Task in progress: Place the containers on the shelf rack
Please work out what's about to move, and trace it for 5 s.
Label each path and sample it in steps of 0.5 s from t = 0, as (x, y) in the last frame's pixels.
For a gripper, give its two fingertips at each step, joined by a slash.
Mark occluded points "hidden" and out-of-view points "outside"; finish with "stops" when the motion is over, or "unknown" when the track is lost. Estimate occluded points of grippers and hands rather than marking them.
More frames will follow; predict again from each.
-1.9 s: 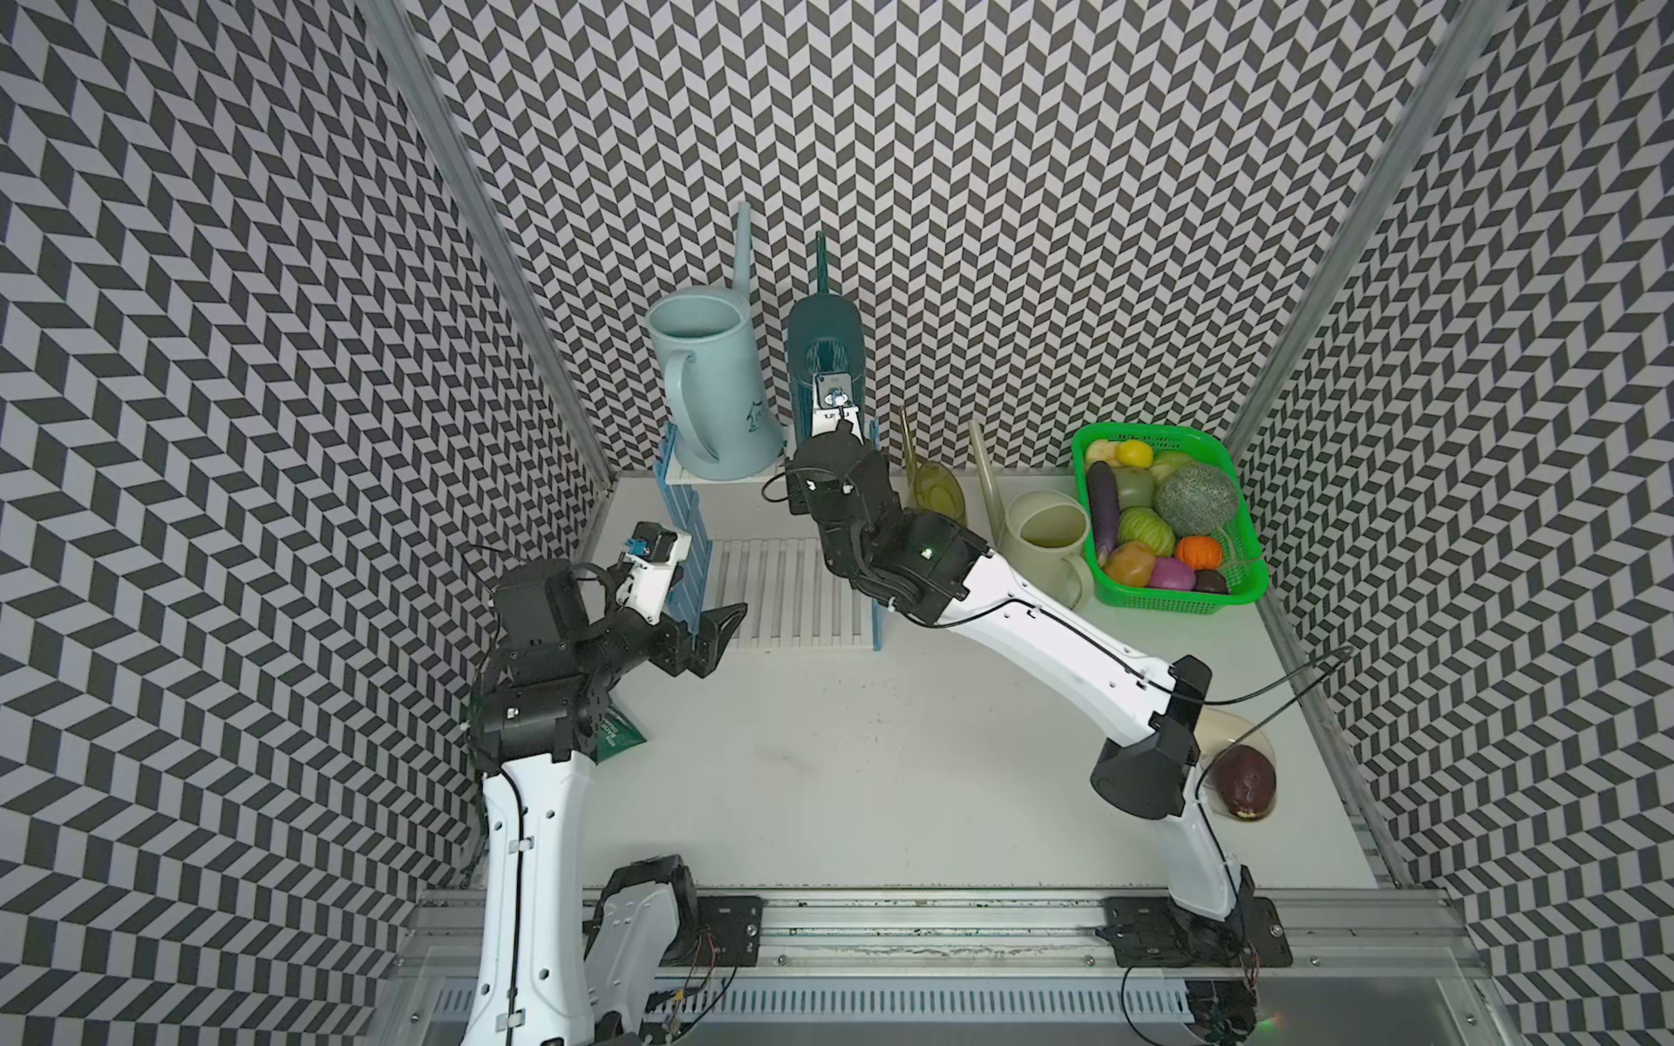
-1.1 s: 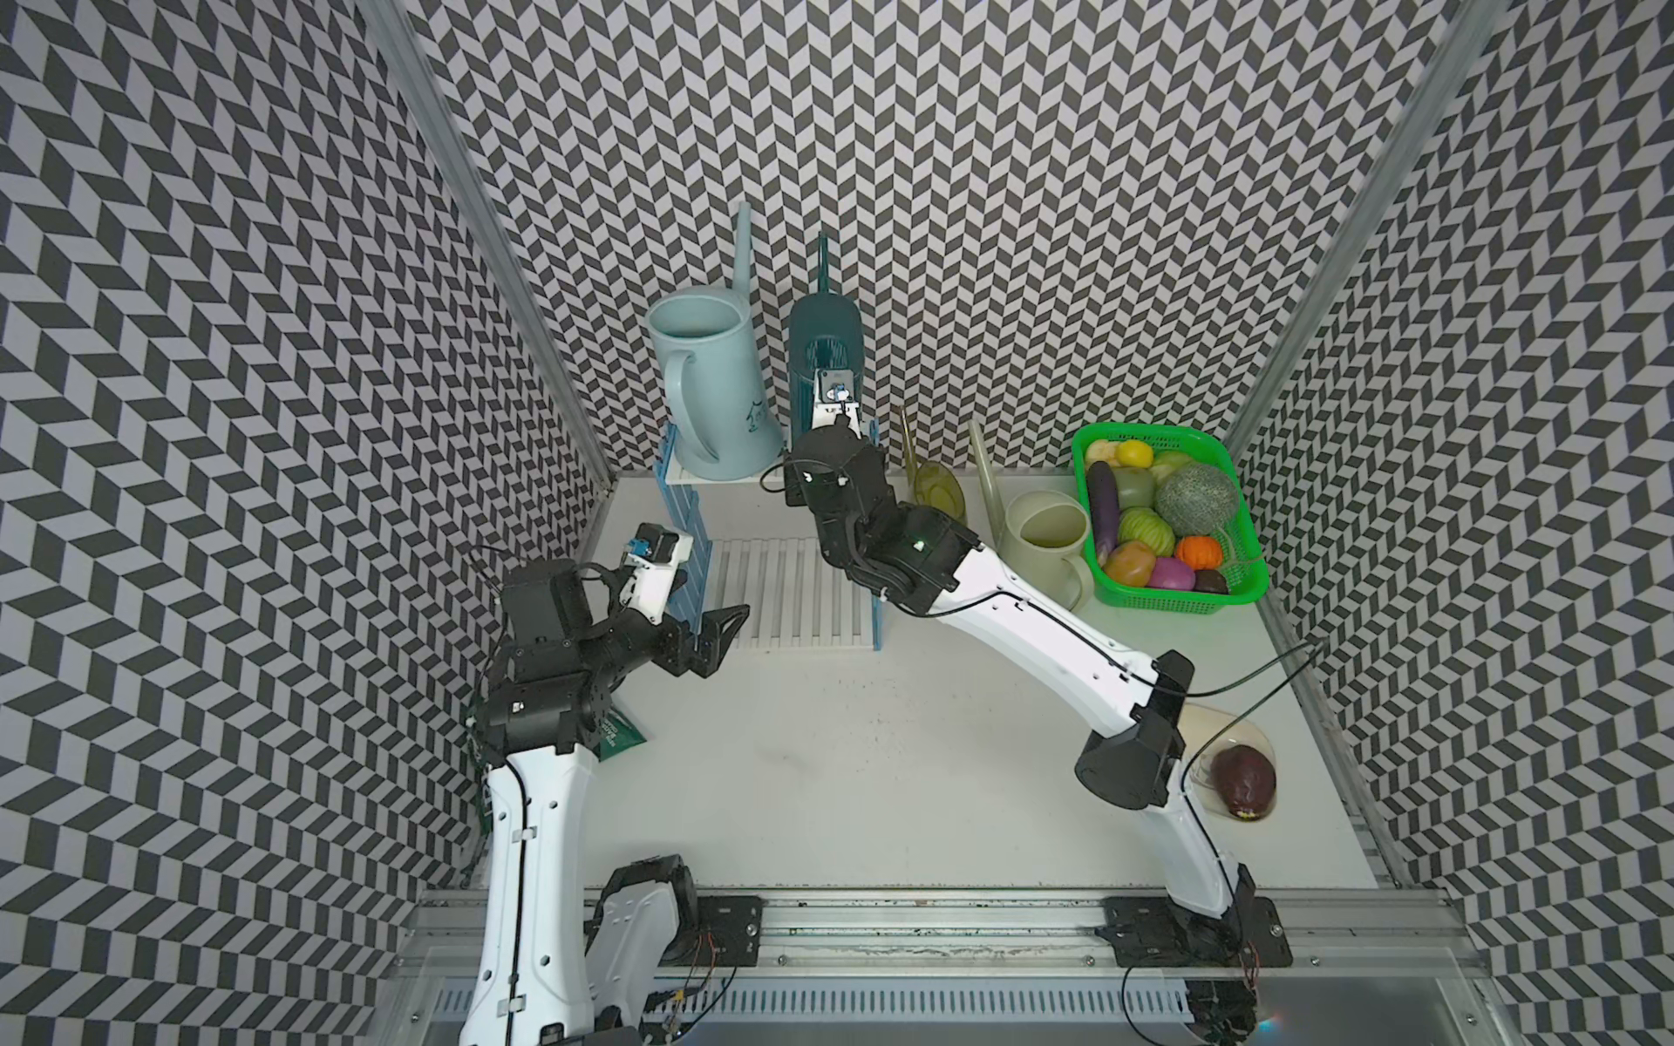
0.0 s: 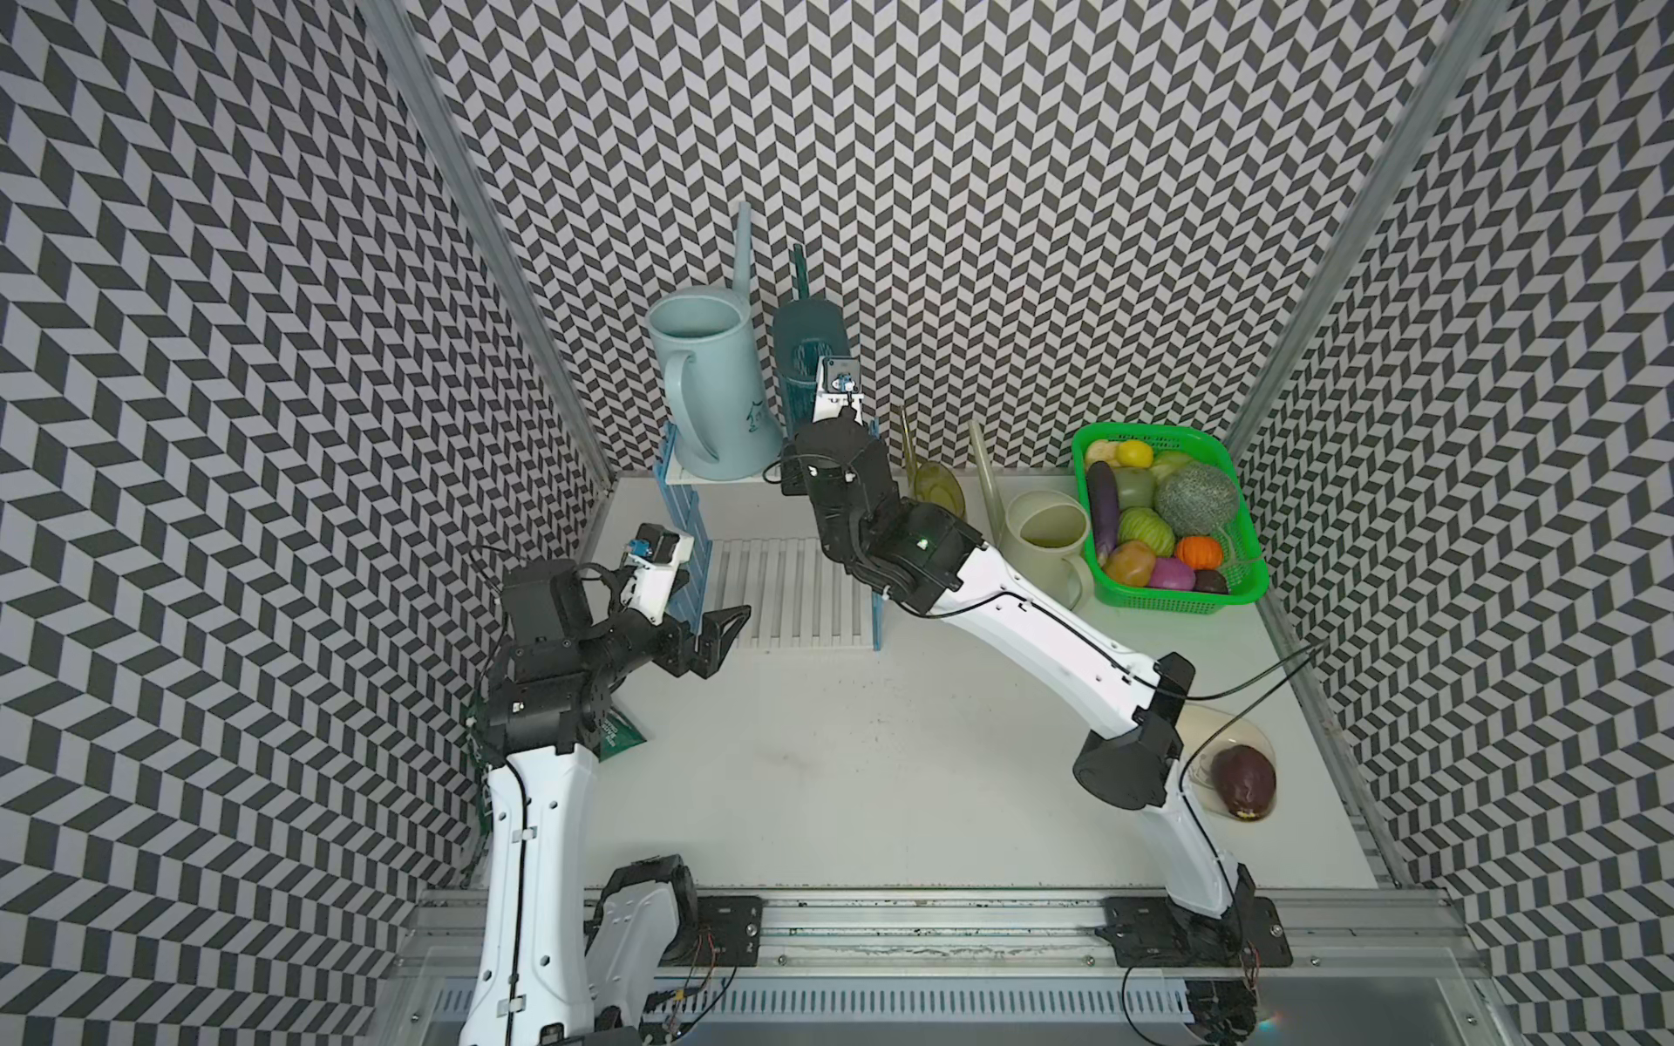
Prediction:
robot's left gripper: (687, 575)/(747, 609) (687, 575)/(747, 609) (688, 576)/(748, 610) (689, 580)/(749, 617) (727, 594)/(781, 646) (821, 650)/(857, 721) (938, 657)/(984, 724) (957, 589)/(1010, 610) (948, 580)/(992, 590) (939, 569)/(977, 576) (922, 568)/(958, 576)
robot's right gripper: (805, 412)/(835, 412) (784, 417)/(817, 416) (776, 421)/(815, 419) (770, 421)/(827, 418) (849, 483)/(919, 474) (1018, 563)/(1093, 569) (1106, 561)/(1181, 583) (1092, 571)/(1165, 587) stops

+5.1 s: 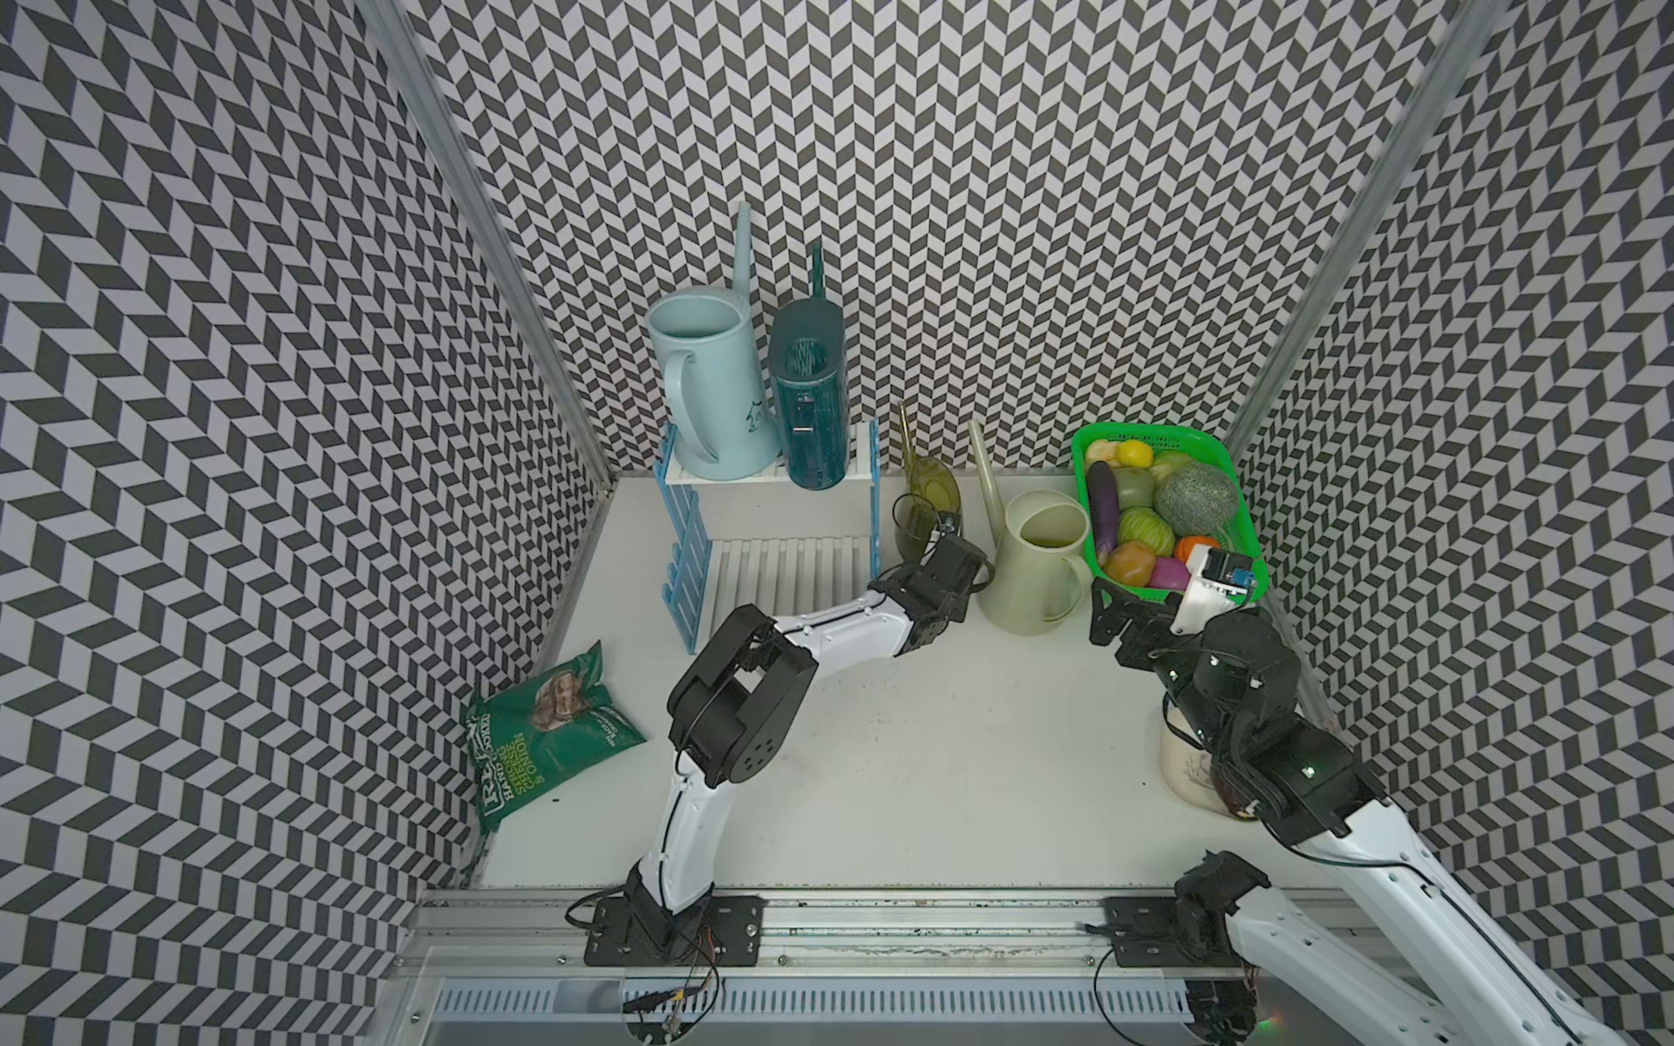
translucent olive watering can: (929, 513) (926, 510) (923, 510) (921, 510) (918, 509) (918, 506) (920, 499) (925, 484) (938, 458) (969, 459) (938, 540)
robot's left gripper: (919, 570)/(953, 578) (917, 554)/(961, 563) (917, 547)/(954, 553) (911, 551)/(941, 556) (905, 559)/(932, 564) (911, 541)/(928, 543) (911, 540)/(926, 542) (914, 519)/(930, 522) (922, 498)/(938, 501) (940, 483)/(958, 490) (882, 574)/(897, 589)
robot's right gripper: (1096, 581)/(1166, 596) (1097, 583)/(1166, 597) (1090, 588)/(1158, 600) (1083, 590)/(1151, 602) (1084, 589)/(1152, 601) (1081, 589)/(1149, 601) (1081, 589)/(1148, 601) (1083, 589)/(1150, 600) (1084, 585)/(1151, 596) (1090, 573)/(1159, 583) (1106, 555)/(1178, 560)

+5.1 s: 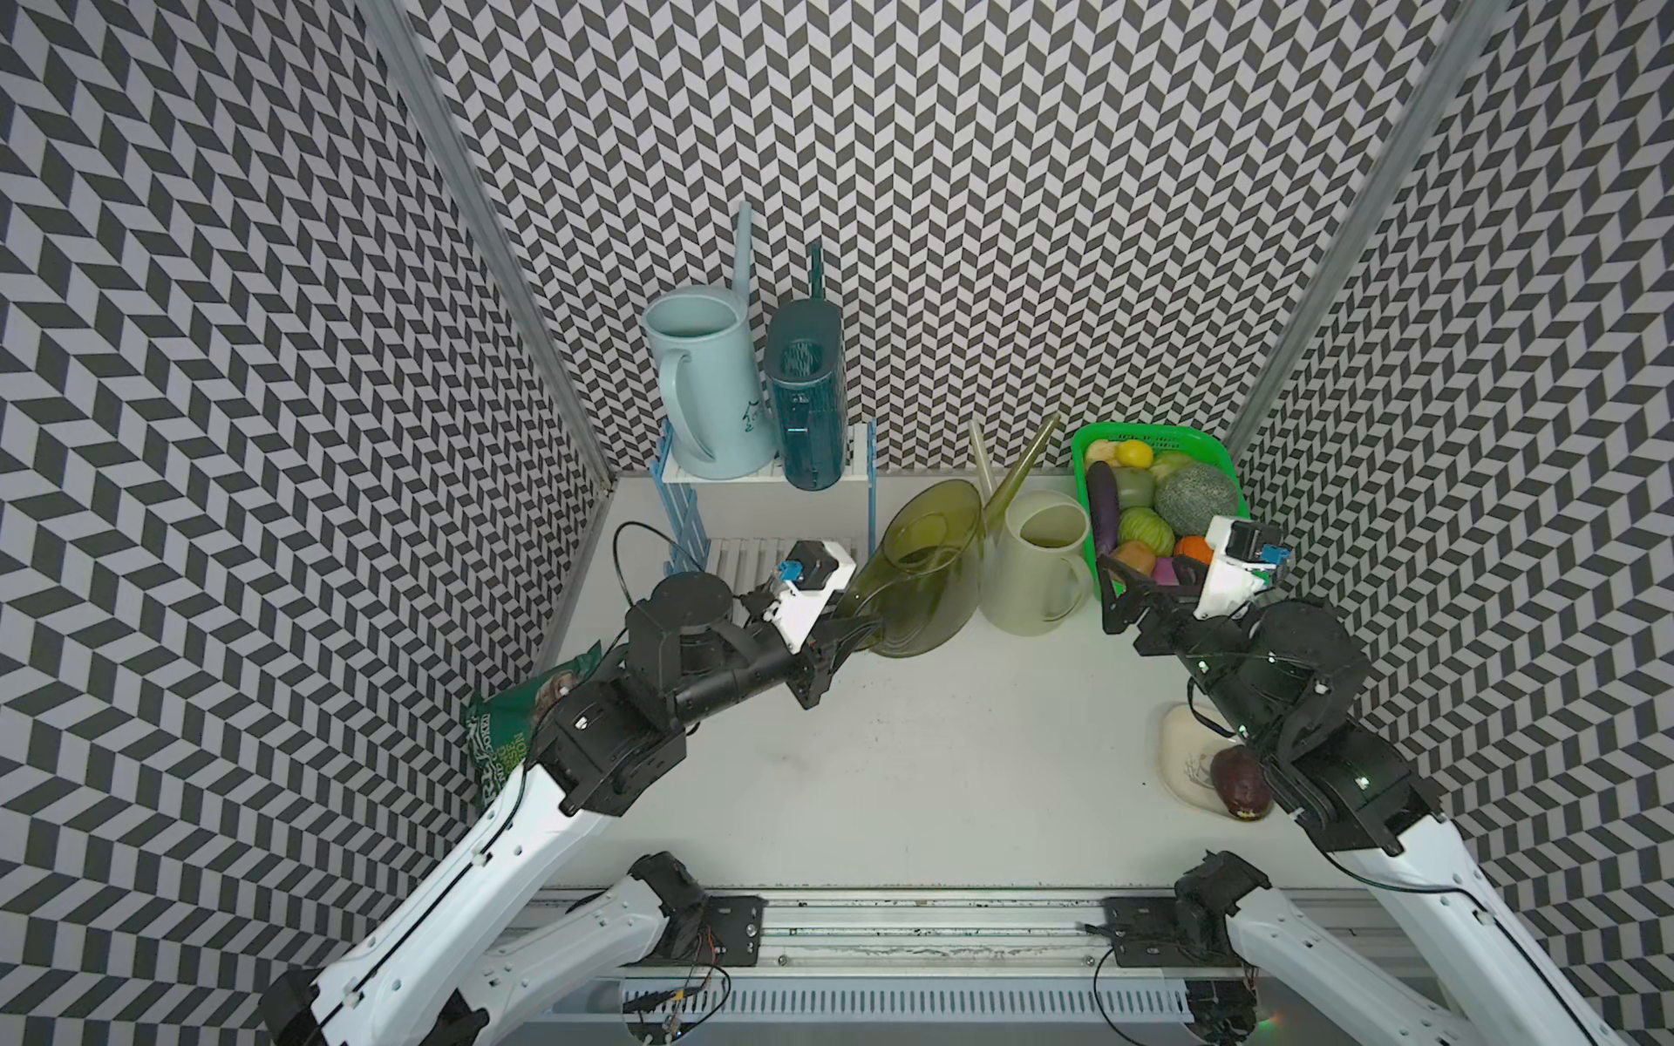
translucent olive watering can: (929, 560) (861, 614) (825, 629) (797, 634) (781, 632) (761, 612) (745, 595) (740, 584) (736, 579) stops
robot's left gripper: (865, 600)/(878, 616) (802, 668)/(816, 685) (767, 651)/(782, 667) (748, 677)/(760, 694) (743, 681)/(756, 696) (729, 656)/(744, 668) (709, 627)/(725, 634) (716, 619)/(732, 624) (715, 617)/(731, 621) (716, 612)/(732, 614) (722, 606)/(738, 608)
robot's right gripper: (1099, 558)/(1171, 559) (1059, 583)/(1126, 569) (1058, 590)/(1124, 575) (1052, 592)/(1116, 576) (1048, 592)/(1112, 576) (1047, 592)/(1112, 576) (1028, 597)/(1089, 581) (874, 621)/(932, 601) (839, 613)/(881, 604) (853, 592)/(879, 589) (860, 574)/(874, 573)

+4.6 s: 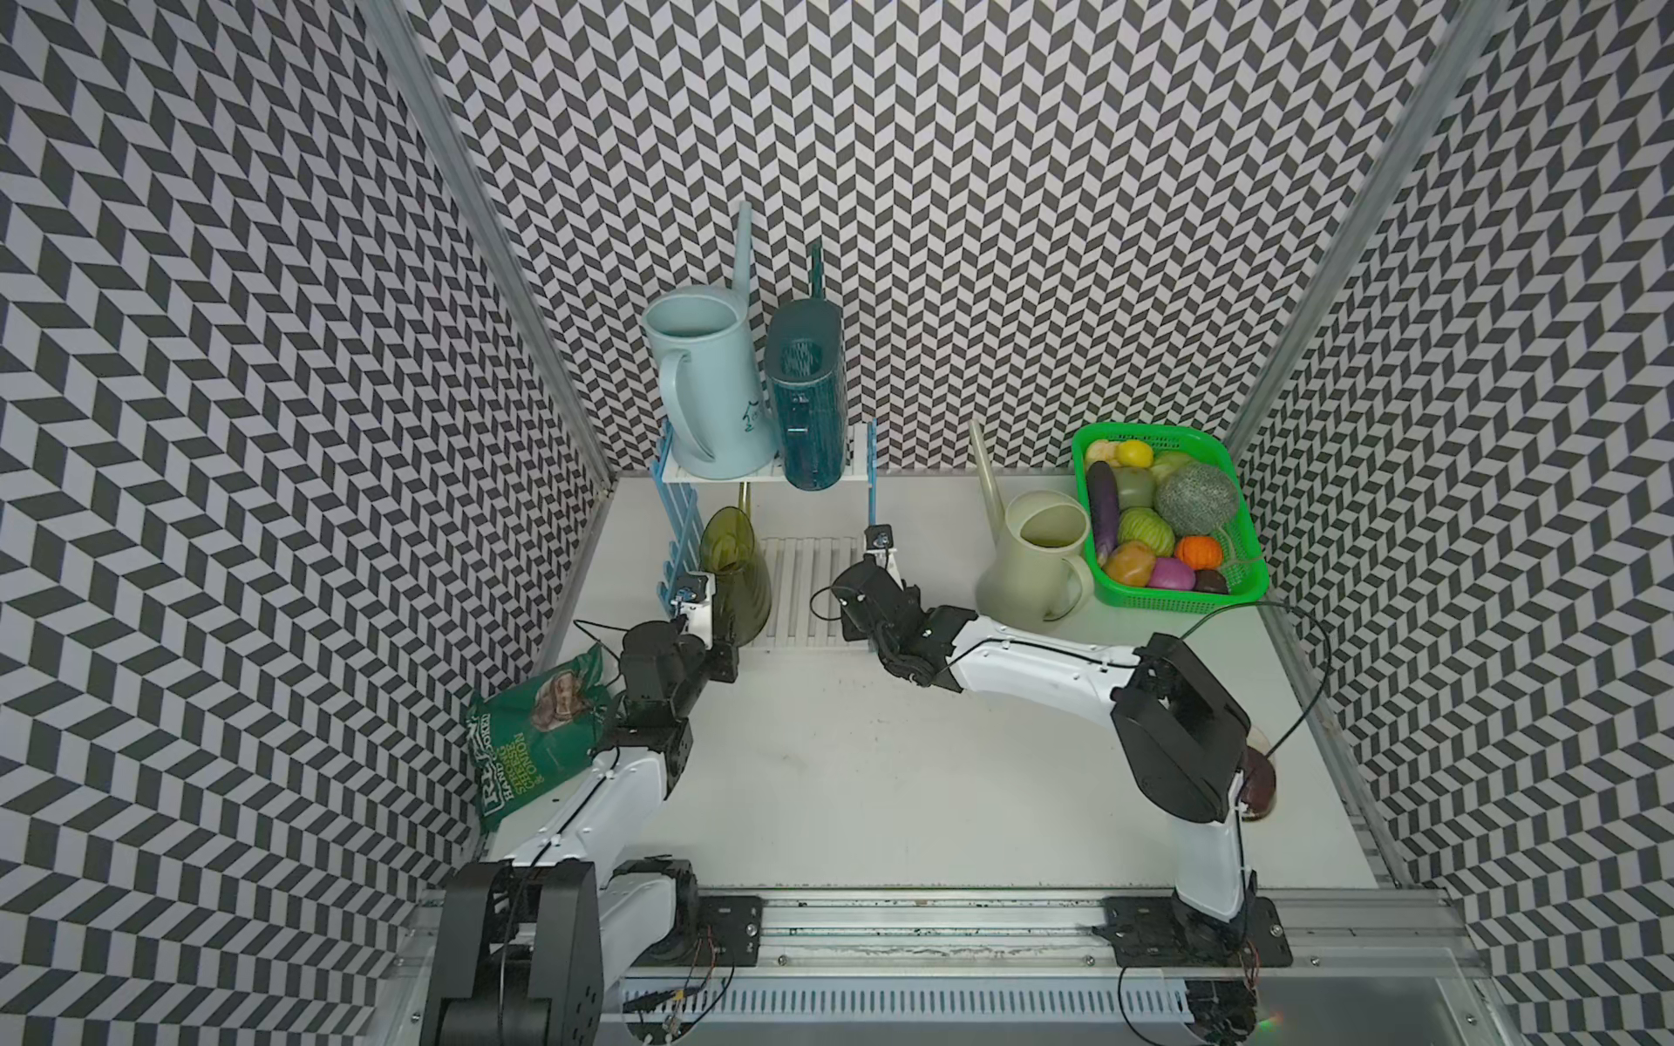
robot's left gripper: (717, 610)/(732, 613) (723, 605)/(739, 607) (725, 599)/(740, 601) (726, 596)/(741, 598) (720, 604)/(736, 605) (715, 604)/(732, 605) (701, 596)/(734, 598) (683, 603)/(735, 612) (683, 597)/(754, 624) (696, 610)/(762, 641) (697, 614)/(762, 644)
robot's right gripper: (855, 588)/(878, 585) (862, 571)/(874, 571) (869, 560)/(878, 560) (868, 554)/(877, 554) (868, 554)/(877, 554) (855, 549)/(887, 550) (843, 535)/(891, 538) (876, 553)/(939, 553) (1053, 553)/(1126, 554) (1037, 590)/(1097, 577) (1045, 585)/(1064, 580)

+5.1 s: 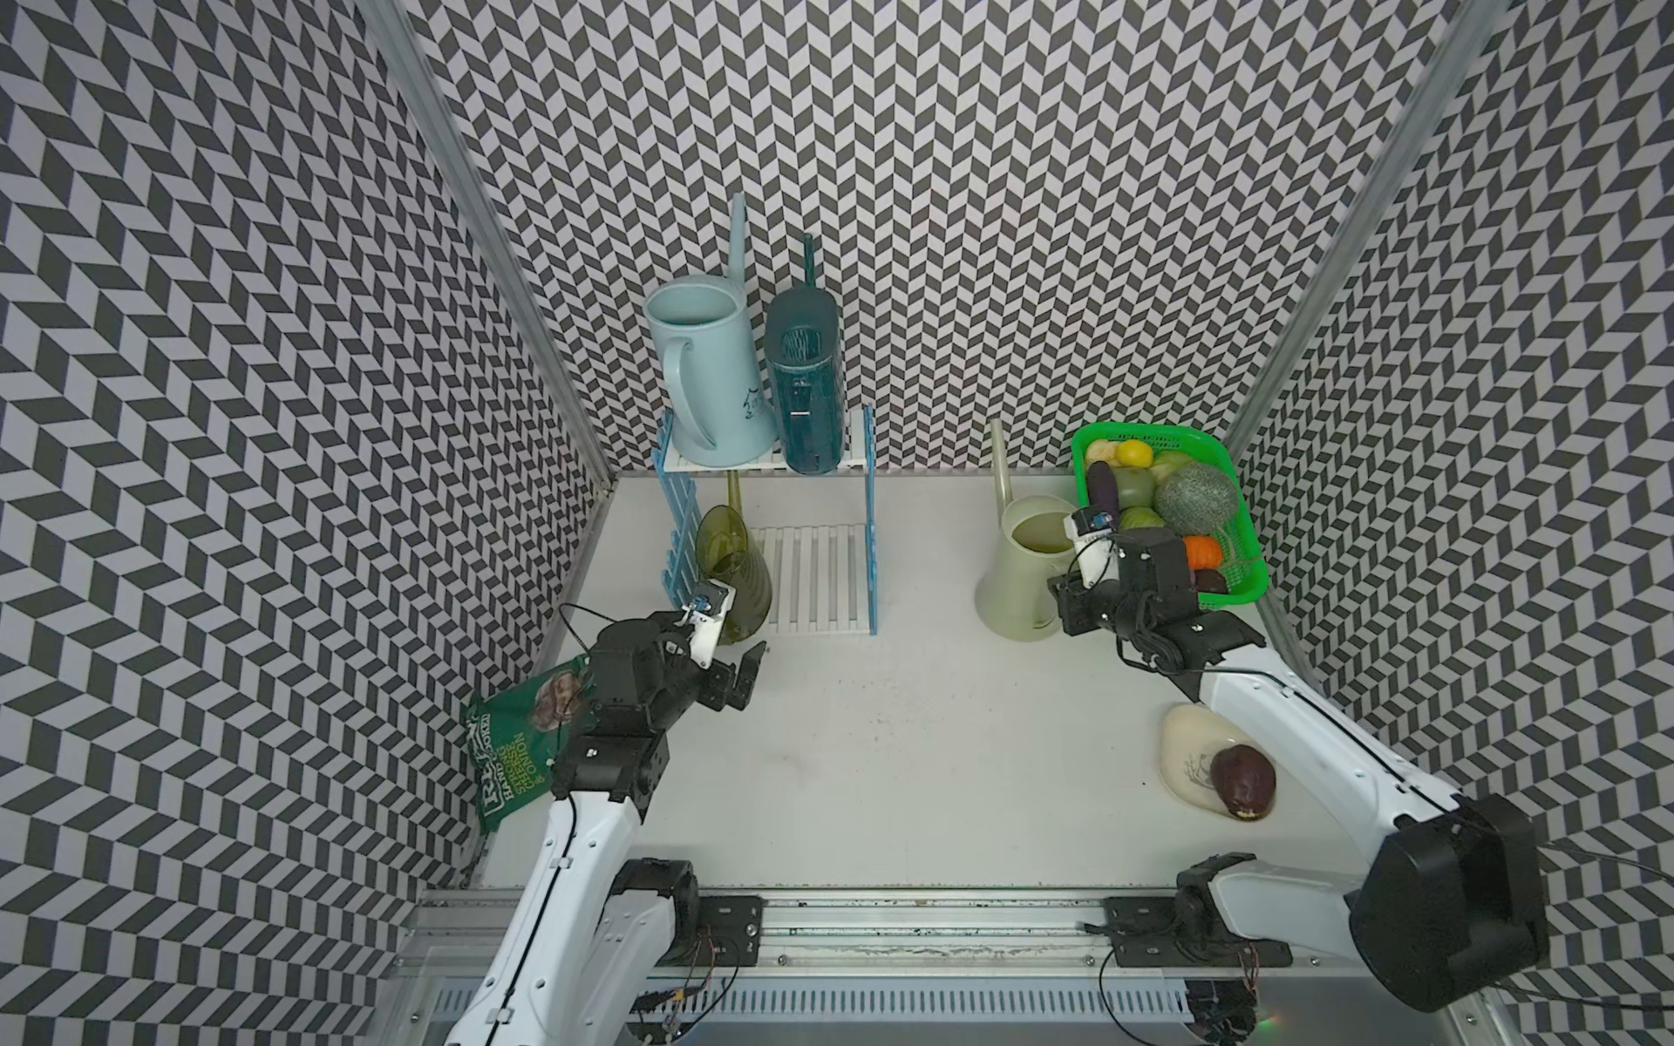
pale green watering can: (1031, 562) (1015, 610) (998, 639) (971, 687) (919, 695) (861, 690) (835, 657) (813, 620) (808, 597) (808, 580) (816, 565)
robot's right gripper: (1046, 583)/(1061, 579) (1045, 633)/(1057, 628) (1050, 659)/(1062, 653) (1043, 702)/(1051, 692) (965, 724)/(973, 714) (900, 691)/(913, 684) (864, 662)/(878, 657) (831, 634)/(846, 630) (819, 616)/(835, 612) (814, 597)/(829, 594) (817, 581)/(832, 579)

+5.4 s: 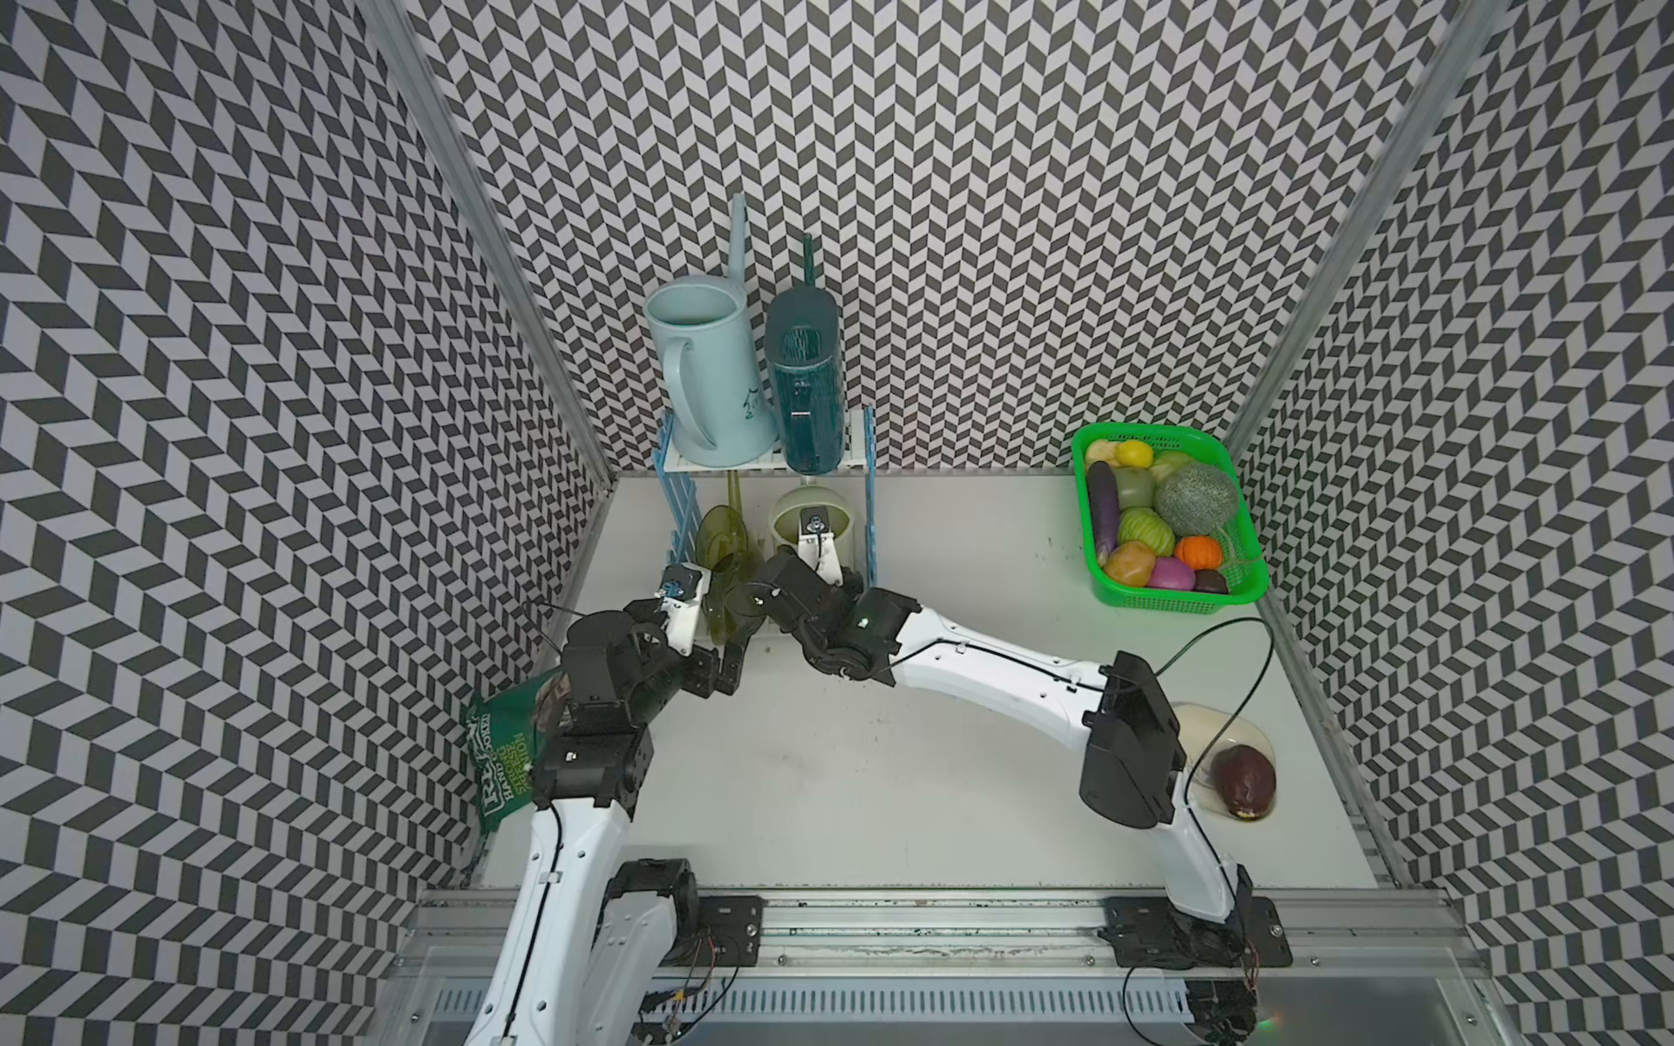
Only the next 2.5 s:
robot's left gripper: (681, 600)/(750, 626) (682, 600)/(750, 626) (682, 600)/(750, 626) (688, 623)/(754, 645) (679, 637)/(745, 648) (675, 616)/(741, 622)
robot's right gripper: (808, 570)/(823, 569) (800, 570)/(829, 567) (778, 577)/(827, 570) (971, 569)/(1052, 568) (1122, 636)/(1196, 651) (1129, 626)/(1202, 638)

